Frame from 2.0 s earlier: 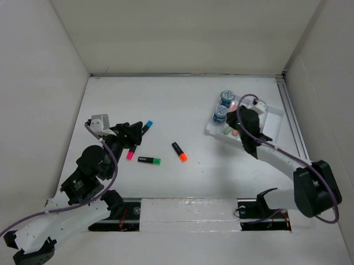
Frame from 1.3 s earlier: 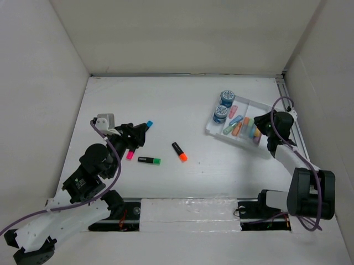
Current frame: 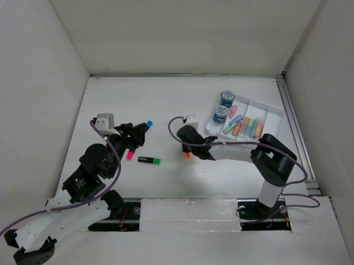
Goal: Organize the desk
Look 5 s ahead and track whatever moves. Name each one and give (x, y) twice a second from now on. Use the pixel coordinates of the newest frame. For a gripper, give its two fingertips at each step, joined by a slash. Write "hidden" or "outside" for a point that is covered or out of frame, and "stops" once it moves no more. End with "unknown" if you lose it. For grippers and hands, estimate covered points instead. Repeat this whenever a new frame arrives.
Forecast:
black highlighter with orange cap: (187, 148) (254, 122) (272, 131) (265, 134) stops
black highlighter with pink cap: (133, 149) (133, 149) (133, 149) (133, 149) (133, 149) (133, 149) (133, 149) (133, 149) (135, 148) (145, 141) hidden
black highlighter with green cap: (149, 160) (149, 160) (149, 160) (149, 160) (140, 162) (127, 165) (120, 167) stops
robot's left gripper: (134, 123)/(144, 123) (134, 123)/(144, 123) (133, 123)/(143, 123) (134, 123)/(135, 123) (122, 123)/(132, 122) (122, 123)/(132, 122) (117, 123)/(127, 121) (113, 123)/(123, 121) (115, 123)/(125, 121) stops
robot's right gripper: (186, 142)/(188, 142) (271, 116)/(272, 117) (275, 125)/(278, 131) (217, 120)/(218, 120) (152, 159)/(163, 149) (150, 157)/(150, 157) (148, 158)/(156, 151) (130, 142)/(142, 137) (135, 148)/(146, 144) (148, 143)/(160, 138) (142, 144)/(154, 136)

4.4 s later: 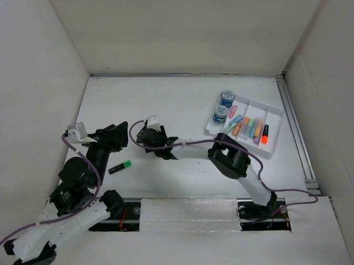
black highlighter with pink cap: (145, 141) hidden (139, 140) hidden hidden (251, 118) (272, 135) hidden (270, 142) stops
robot's right gripper: (149, 143)/(161, 139) (142, 144)/(155, 136) (143, 147)/(151, 141) (135, 144)/(146, 136) (149, 148)/(153, 145) (242, 114)/(246, 116) (269, 132)/(272, 136) (256, 117)/(256, 117) (149, 120)/(165, 118) (144, 124)/(160, 120) (151, 120)/(158, 119)

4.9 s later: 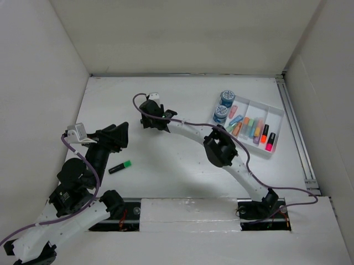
black highlighter with blue cap: hidden (150, 119) (150, 120) (150, 121) (150, 122) (150, 122) hidden (225, 113) (276, 127) (270, 127) (271, 129)
robot's right gripper: (148, 121)/(159, 119) (151, 105)/(152, 105) (155, 109)/(155, 109) (159, 120)/(159, 120) (149, 116)/(162, 113) (146, 124)/(153, 122) (161, 133)/(166, 132) (232, 116)/(236, 119) (275, 126)/(277, 130) (271, 115)/(277, 125) (188, 113)/(189, 113)

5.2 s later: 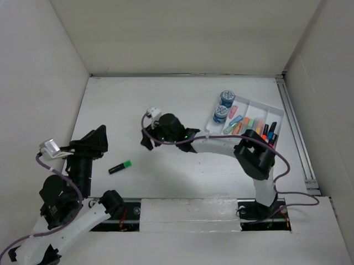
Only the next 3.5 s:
black highlighter with green cap: (120, 167) (120, 167) (128, 164) (148, 155) (249, 114) (267, 123) hidden hidden
robot's left gripper: (96, 128)/(103, 124) (86, 130)/(91, 126) (86, 130)/(91, 125) (95, 127)/(102, 124) (147, 124)/(159, 126) (147, 125)/(159, 128) (147, 125)/(159, 128) (143, 124)/(156, 127)
robot's right gripper: (142, 141)/(151, 133) (126, 163)/(134, 147) (122, 171)/(126, 159) (144, 162)/(147, 158) (234, 111)/(238, 113) (268, 123)/(270, 127) (269, 114)/(275, 126) (226, 115)/(235, 111)

